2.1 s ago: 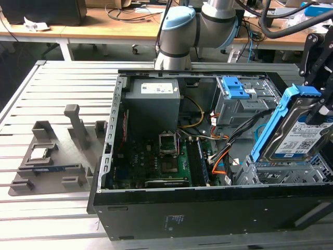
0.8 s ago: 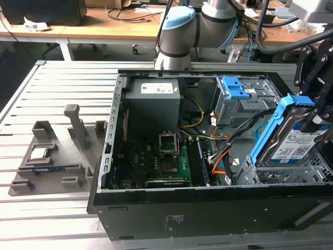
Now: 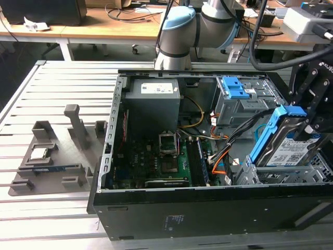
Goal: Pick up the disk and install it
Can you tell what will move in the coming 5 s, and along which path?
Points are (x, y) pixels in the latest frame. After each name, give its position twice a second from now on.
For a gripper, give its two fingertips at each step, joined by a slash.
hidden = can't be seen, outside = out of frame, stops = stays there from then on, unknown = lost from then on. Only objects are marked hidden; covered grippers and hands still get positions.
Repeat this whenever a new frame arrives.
hard drive in blue caddy: (289, 141) (286, 146) (283, 151) (278, 158) (275, 164) (274, 167) (272, 169) (271, 172) stops
black robot gripper: (301, 139)/(299, 129) (297, 145)/(295, 135) (293, 150)/(291, 140) (293, 151)/(287, 137) (293, 151)/(285, 134) (293, 148)/(286, 133) (293, 145)/(286, 132) (294, 142)/(287, 131) (291, 139)/(286, 128) (285, 135)/(280, 122) (281, 133)/(277, 120)

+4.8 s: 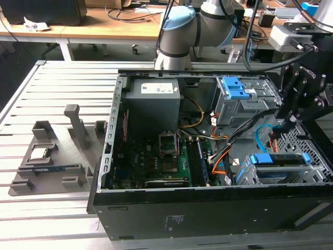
multicolored power cable: (274, 144) (274, 144) (273, 144) (273, 143) (273, 143) (276, 144) (278, 145) (281, 145) (282, 146) stops
black robot gripper: (281, 132)/(277, 118) (280, 135)/(276, 122) (278, 137)/(275, 126) (277, 136)/(275, 129) (277, 137)/(275, 133) (281, 143)/(279, 139) (286, 148)/(284, 144) (290, 154)/(288, 150) (293, 157)/(291, 152) (295, 155)/(291, 149) (296, 154)/(291, 146)

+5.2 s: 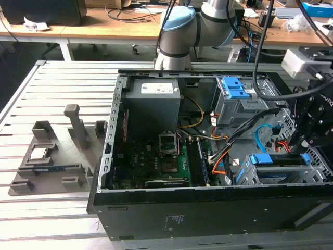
black robot gripper: (297, 153)/(291, 144) (299, 147)/(294, 139) (302, 140)/(297, 134) (304, 134)/(300, 128) (306, 128)/(302, 123) (309, 127)/(303, 120) (311, 130)/(302, 119) (301, 128)/(293, 118) (292, 129)/(285, 119) (285, 131)/(278, 121) (279, 134)/(273, 124)

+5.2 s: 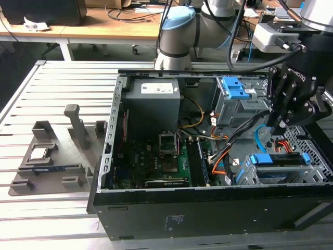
blue SATA cable: (262, 135) (263, 135) (263, 136) (265, 138) (268, 142) (269, 142) stops
black robot gripper: (277, 135)/(271, 125) (275, 134)/(272, 128) (275, 135)/(273, 131) (278, 142)/(275, 137) (281, 153)/(279, 148) (282, 155)/(280, 150) (282, 155)/(280, 151) (282, 156)/(280, 151) (283, 156)/(281, 151) (284, 156)/(282, 151) (286, 155)/(283, 150)

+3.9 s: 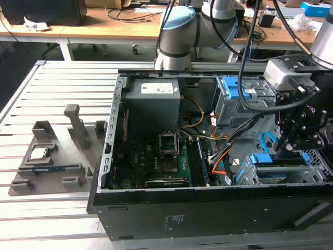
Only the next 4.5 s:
black robot gripper: (283, 156)/(280, 152) (284, 156)/(282, 151) (285, 155)/(283, 150) (287, 154)/(285, 150) (288, 154)/(286, 149) (287, 155)/(285, 151) (287, 155)/(285, 150) (292, 147)/(290, 142) (296, 142)/(293, 138) (298, 140)/(296, 135)

